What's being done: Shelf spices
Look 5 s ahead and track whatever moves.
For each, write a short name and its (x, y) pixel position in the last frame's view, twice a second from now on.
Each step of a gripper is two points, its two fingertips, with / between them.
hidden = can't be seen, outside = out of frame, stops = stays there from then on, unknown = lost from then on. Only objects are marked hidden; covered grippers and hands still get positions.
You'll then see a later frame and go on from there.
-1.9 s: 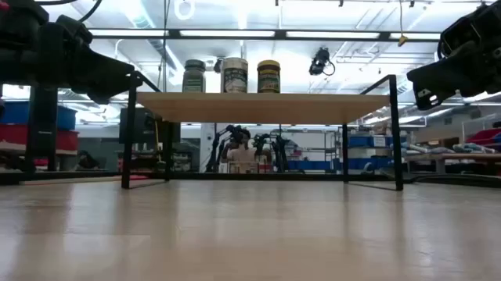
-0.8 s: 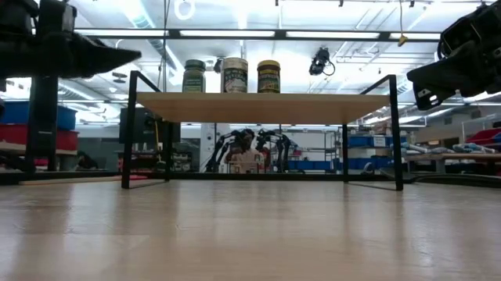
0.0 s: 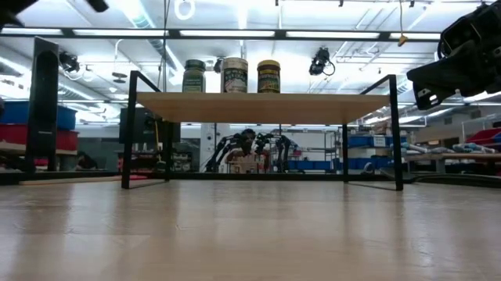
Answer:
robot's left gripper: outside outside outside (201, 23)/(208, 12) (198, 52)/(204, 42) (190, 65)/(196, 58) (196, 69)/(202, 62) (200, 68)/(205, 59) (199, 68)/(204, 57) (201, 56)/(205, 47) (213, 43)/(218, 28)
robot's right gripper: (407, 78)/(406, 78) (407, 77)/(406, 78) (395, 35)/(394, 36) outside outside outside outside outside outside outside outside

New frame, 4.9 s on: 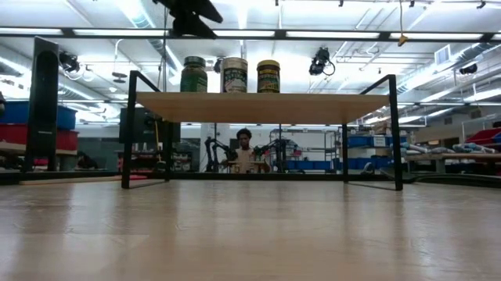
green oregano jar: (194, 77) (194, 77) (194, 77) (193, 77) (192, 76) (190, 76) (190, 50) (190, 17) (173, 53) (152, 108) (139, 143)
robot's left gripper: (217, 38)/(223, 22) (199, 56)/(203, 43) (195, 70)/(202, 60) (197, 84)/(205, 74) (197, 83)/(205, 74) (200, 80)/(204, 74) (209, 38)/(209, 29) outside (198, 35)/(192, 16) (184, 81)/(177, 71) (181, 128)/(163, 124)

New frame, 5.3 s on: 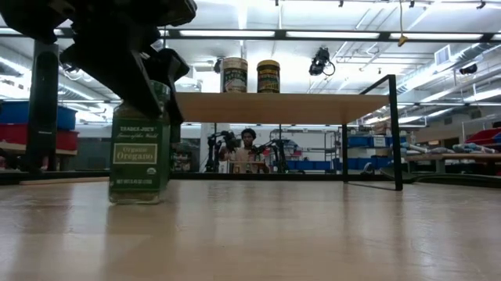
glass furikake seasoning jar: (234, 79) (234, 79) (234, 79) (234, 79) (234, 79) (234, 79) (234, 79) (230, 76) (235, 49) (248, 8) (267, 62)
robot's left gripper: (182, 121)/(160, 115) (207, 58)/(187, 36) (221, 0)/(227, 2) (223, 43)/(232, 42) (230, 57)/(239, 48) (238, 72)/(247, 63) (239, 93)/(247, 83) (237, 93)/(242, 86) (235, 47)/(238, 33) (256, 4)/outside (276, 77)/(280, 55)

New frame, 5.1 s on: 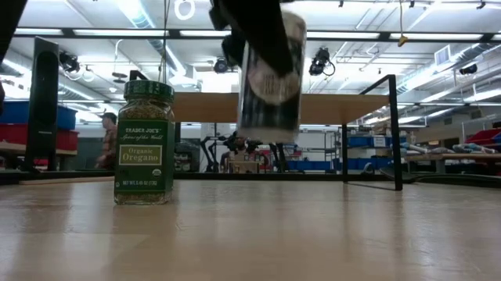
glass furikake seasoning jar: (272, 77) (279, 110) (281, 121) (276, 142) stops
yellow-lidded onion seasoning can: hidden hidden hidden (268, 80) (268, 80) (268, 80) (269, 80) (277, 68) (313, 11) (337, 25) (355, 62)
robot's left gripper: (281, 92)/(288, 73) (287, 119)/(299, 110) (287, 119)/(307, 107) (280, 6)/outside (255, 18)/(269, 4) (264, 68)/(279, 59) (268, 87)/(283, 78) (275, 83)/(283, 76) outside outside (356, 53)/(372, 29)

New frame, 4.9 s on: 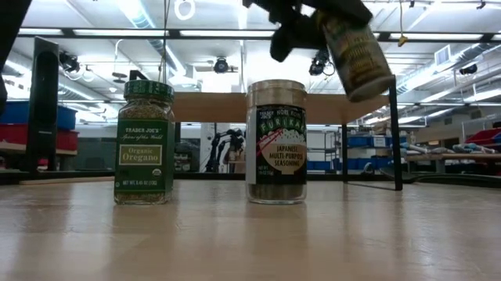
yellow-lidded onion seasoning can: (355, 51) (357, 106) (358, 121) (361, 145) stops
robot's left gripper: (353, 44)/(369, 19) (360, 99)/(379, 80) (358, 108)/(377, 93) (354, 105)/(384, 80) outside outside (163, 34)/(172, 23) (144, 39)/(151, 12) (129, 48)/(121, 10) (113, 39)/outside (99, 2)/outside
robot's right gripper: outside outside outside outside outside outside outside outside (287, 35)/(282, 52) (284, 54)/(285, 76) (279, 55)/(282, 81)

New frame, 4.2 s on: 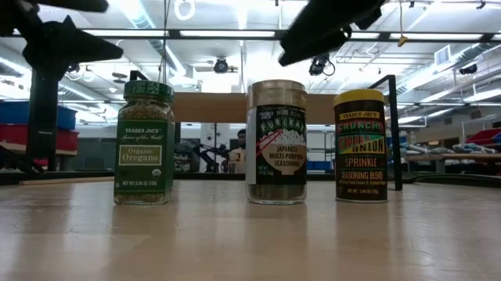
robot's left gripper: (122, 52)/(107, 7) (104, 33)/outside (106, 15)/outside (111, 20)/outside (111, 22)/outside (111, 23)/outside (111, 24)/outside (111, 23)/outside stops
robot's right gripper: (283, 47)/(280, 63) (279, 56)/(283, 80) (280, 55)/(281, 81) (275, 26)/(273, 45) (282, 16)/(279, 52) (269, 64)/(268, 86) (270, 76)/(268, 96) (269, 70)/(266, 92) (278, 76)/(271, 94) (272, 90)/(268, 105) (267, 97)/(264, 110)

